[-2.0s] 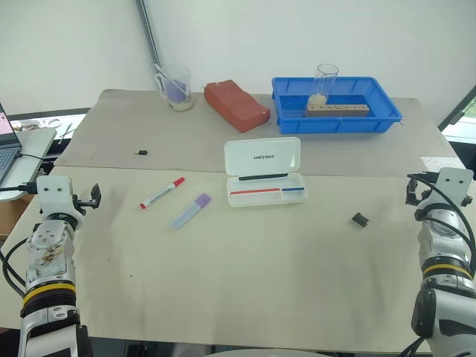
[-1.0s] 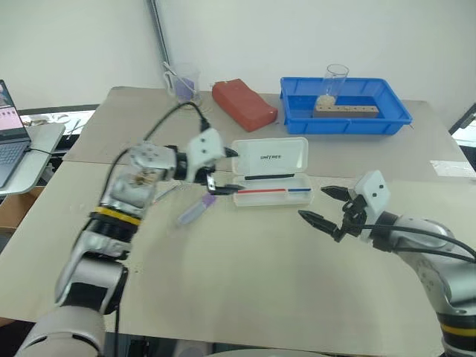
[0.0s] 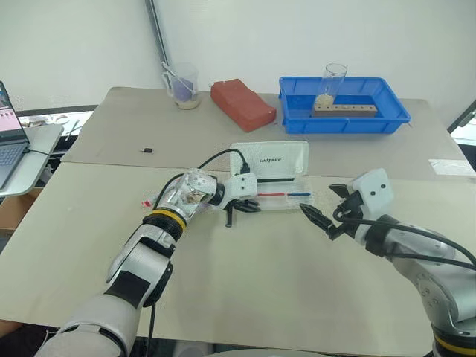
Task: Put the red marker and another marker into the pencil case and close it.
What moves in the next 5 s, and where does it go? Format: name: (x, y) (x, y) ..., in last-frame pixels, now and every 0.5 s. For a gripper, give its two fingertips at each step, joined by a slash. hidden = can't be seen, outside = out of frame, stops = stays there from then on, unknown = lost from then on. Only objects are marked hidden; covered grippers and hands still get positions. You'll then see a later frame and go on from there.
white translucent pencil case: (271, 176) (260, 207) (259, 208) (258, 204) (259, 203) (259, 201) (258, 201) (257, 201) (255, 203) (256, 207) (257, 208)
left gripper: (261, 210)/(260, 205) (246, 244)/(245, 237) (243, 251)/(245, 227) (226, 222)/(224, 188) (180, 182)/(159, 164) (183, 189)/(162, 173) (179, 187)/(159, 173) (228, 170)/(225, 161) (251, 205)/(248, 200) (254, 220)/(252, 217) (251, 208)/(249, 201)
right gripper: (300, 204)/(328, 186) (290, 240)/(308, 212) (288, 247)/(304, 218) (285, 231)/(301, 202) (263, 222)/(276, 188) (256, 219)/(269, 184) (259, 219)/(271, 184) (273, 218)/(288, 187) (274, 220)/(291, 190) stops

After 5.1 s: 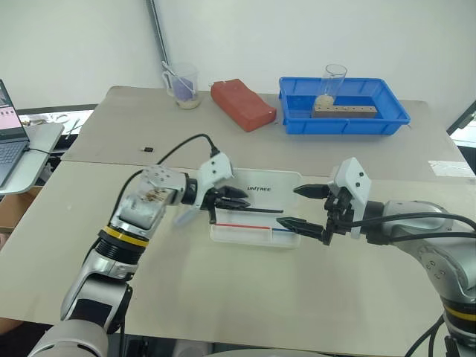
white marker with red cap: (166, 191) (167, 191) (169, 186) (180, 178) (246, 206) (249, 216) (247, 213) (250, 213) stops
pale blue marker with purple cap: (195, 210) (195, 210) (195, 210) (195, 210) (195, 210) (195, 210) (197, 209) (210, 199) (223, 189) (238, 213) (241, 224)
left gripper: (251, 205)/(248, 196) (192, 175)/(175, 154) (172, 190)/(158, 181) (179, 183)/(175, 179) (238, 211)/(237, 202) (241, 215)/(239, 199) (221, 190)/(209, 164) (219, 194)/(210, 173) (216, 197)/(212, 181) (227, 225)/(226, 204) (230, 239)/(232, 210)
right gripper: (276, 219)/(293, 190) (260, 207)/(277, 173) (237, 198)/(252, 161) (255, 207)/(269, 174) (285, 223)/(300, 191) (280, 217)/(297, 186) (274, 220)/(289, 188) (277, 228)/(290, 195) (279, 235)/(291, 202) (281, 235)/(294, 201) (281, 236)/(295, 202)

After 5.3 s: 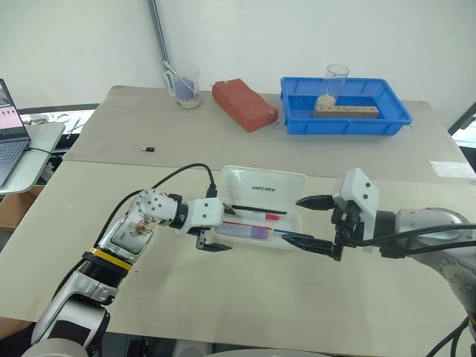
white translucent pencil case: (260, 208) (260, 208) (260, 208) (260, 208) (260, 208) (260, 208) (261, 208) (263, 208) (262, 211) (261, 224) (261, 226)
small black eraser: hidden (364, 221) (367, 223) (344, 226) (315, 230) (286, 234) (286, 236) (286, 237) (286, 237) (286, 239) hidden
left gripper: (232, 248)/(236, 214) (256, 230)/(260, 188) (264, 235)/(267, 190) (260, 242)/(264, 197) (253, 248)/(259, 203) (247, 254)/(254, 210) (239, 194)/(237, 167) (220, 141)/(217, 138) (230, 175)/(227, 170) (230, 194)/(226, 187) (214, 202)/(208, 181)
right gripper: (281, 236)/(295, 203) (338, 227)/(358, 205) (352, 226)/(365, 215) (331, 230)/(339, 221) (303, 233)/(308, 225) (276, 237)/(278, 229) (274, 216)/(286, 192) (274, 190)/(297, 158) (273, 190)/(297, 157) (282, 197)/(303, 165) (297, 212)/(314, 181)

